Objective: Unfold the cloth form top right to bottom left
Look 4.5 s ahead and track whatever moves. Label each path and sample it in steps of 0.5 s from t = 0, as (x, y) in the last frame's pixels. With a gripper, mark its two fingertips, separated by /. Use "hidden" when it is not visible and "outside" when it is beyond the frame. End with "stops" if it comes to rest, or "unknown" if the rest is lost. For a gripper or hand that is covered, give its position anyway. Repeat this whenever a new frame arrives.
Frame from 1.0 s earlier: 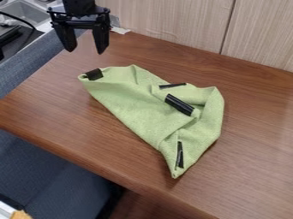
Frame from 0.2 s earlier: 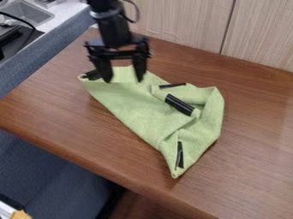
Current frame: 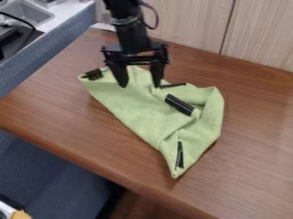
green cloth with black tape: (162, 111) (162, 111) (162, 111) (162, 111) (162, 111) (162, 111) (160, 111) (157, 114) (150, 118) (147, 120)
black robot gripper: (124, 87)/(157, 87) (150, 93)/(184, 94) (156, 103)/(190, 103) (160, 105)/(184, 106) (165, 108)/(178, 108) (164, 106)/(168, 107) (143, 89)/(148, 90) (106, 100)/(110, 100) (82, 139)/(86, 139) (67, 150)/(71, 151)

